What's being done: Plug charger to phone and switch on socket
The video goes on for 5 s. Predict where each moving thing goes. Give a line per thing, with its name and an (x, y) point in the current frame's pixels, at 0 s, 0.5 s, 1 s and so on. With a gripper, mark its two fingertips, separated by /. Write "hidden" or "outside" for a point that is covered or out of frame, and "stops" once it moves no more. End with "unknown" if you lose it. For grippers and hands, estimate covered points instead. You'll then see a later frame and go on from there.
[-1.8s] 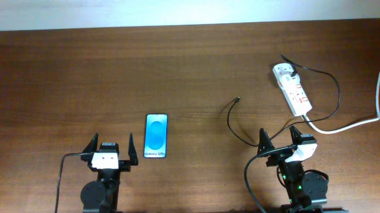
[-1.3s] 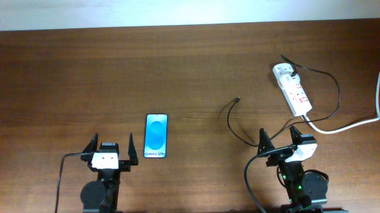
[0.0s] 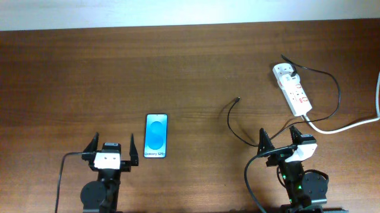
robot's left gripper: (99, 134)/(132, 135) (98, 136)/(132, 139) (99, 123)/(134, 128) (105, 118)/(138, 120) (110, 120)/(142, 122) (119, 129)/(147, 127) (122, 133)/(152, 130) (124, 134)/(153, 130) (136, 130)/(165, 130) (138, 137)/(165, 137) (138, 137)/(165, 137)

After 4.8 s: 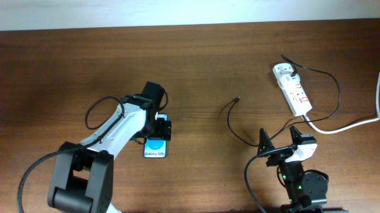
blue-screen smartphone: (156, 135) (156, 135) (156, 135) (156, 135) (156, 135) (156, 135) (155, 135) (154, 138) (153, 143) (161, 128) (172, 125)
robot's left gripper: (138, 137)/(165, 137) (139, 135)/(166, 136) (142, 142)/(168, 142) (143, 136)/(170, 136) (144, 135)/(169, 135) (143, 135)/(169, 135) (143, 135)/(167, 135) (144, 136)/(164, 136) (143, 143)/(164, 143) (151, 127)/(172, 126) (164, 126)/(183, 117)

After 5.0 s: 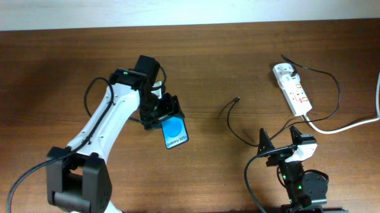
robot's left gripper: (164, 126)/(183, 117) (166, 129)/(181, 114) (166, 129)/(182, 114) (169, 130)/(184, 113) (169, 130)/(184, 114) (169, 126)/(184, 111) stops
robot's right gripper: (262, 129)/(291, 127) (262, 129)/(291, 127) (263, 129)/(291, 127) (262, 129)/(291, 127) (263, 129)/(291, 127) (263, 129)/(291, 127) (247, 138)/(273, 127) (227, 199)/(228, 168) (231, 186)/(233, 157) (228, 138)/(231, 122) (227, 115)/(241, 113)

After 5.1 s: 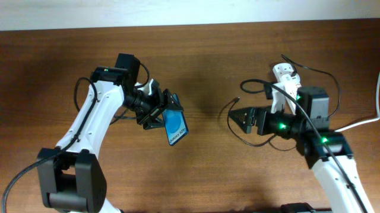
blue-screen smartphone: (175, 120) (175, 120) (176, 109) (180, 101) (184, 99) (186, 98) (188, 99) (189, 101) (191, 103) (191, 104) (188, 105)
robot's left gripper: (167, 124)/(182, 110) (167, 124)/(182, 110) (169, 115)/(183, 99) (174, 106)/(185, 87) (178, 105)/(188, 86) (182, 107)/(191, 86) (185, 108)/(194, 87) (185, 108)/(194, 87) (184, 112)/(195, 83) (169, 107)/(188, 87) (141, 129)/(166, 115)
robot's right gripper: (231, 114)/(249, 112) (240, 122)/(264, 122) (212, 125)/(234, 120) (197, 116)/(221, 111) (189, 106)/(208, 105) (187, 105)/(199, 105) (189, 102)/(194, 102) (192, 102)/(192, 102) (190, 104)/(190, 104) (203, 109)/(203, 110) (198, 117)/(198, 118)

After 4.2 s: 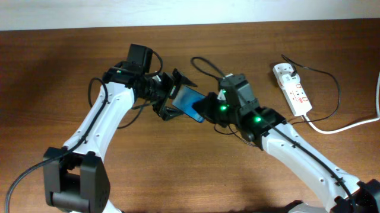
blue-screen smartphone: (192, 104) (189, 105) (186, 106) (185, 107) (185, 110) (184, 112) (184, 112) (186, 108) (187, 105) (184, 104) (164, 106)
robot's left gripper: (183, 111)/(196, 85) (154, 118)/(177, 101) (128, 140)/(153, 123) (139, 137)/(149, 113) (173, 126)/(183, 103) (186, 120)/(190, 100) (183, 114)/(182, 98) (184, 108)/(184, 98) (185, 103)/(185, 103) (183, 102)/(183, 101) (156, 97)/(156, 96)
robot's right gripper: (194, 107)/(194, 107) (200, 113)/(201, 113) (196, 114)/(196, 114) (194, 109)/(194, 109) (195, 114)/(195, 114) (194, 112)/(195, 113) (194, 113)/(194, 113) (195, 109)/(195, 110) (195, 106)/(196, 107) (193, 104)/(195, 116) (193, 95)/(197, 115)

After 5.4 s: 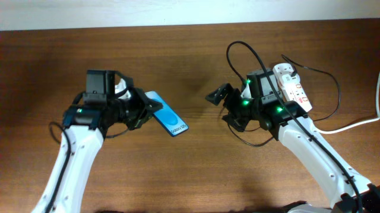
blue-screen smartphone: (166, 114) (175, 111) (183, 109) stops
black charger cable: (289, 105) (289, 105) (289, 105) (289, 105) (289, 105) (289, 105) (288, 106) (278, 117) (269, 123) (261, 127) (254, 129)
robot's left gripper: (161, 107)/(161, 106) (182, 103)/(182, 102) stops
robot's right gripper: (208, 98)/(224, 117) (224, 97)/(238, 116) (233, 94)/(241, 107) (234, 102)/(238, 109) (233, 100)/(237, 106) (232, 101)/(235, 106) (233, 105)/(234, 105) (226, 126)/(226, 126) (205, 151)/(205, 151) (199, 151)/(199, 151) (191, 149)/(191, 149)

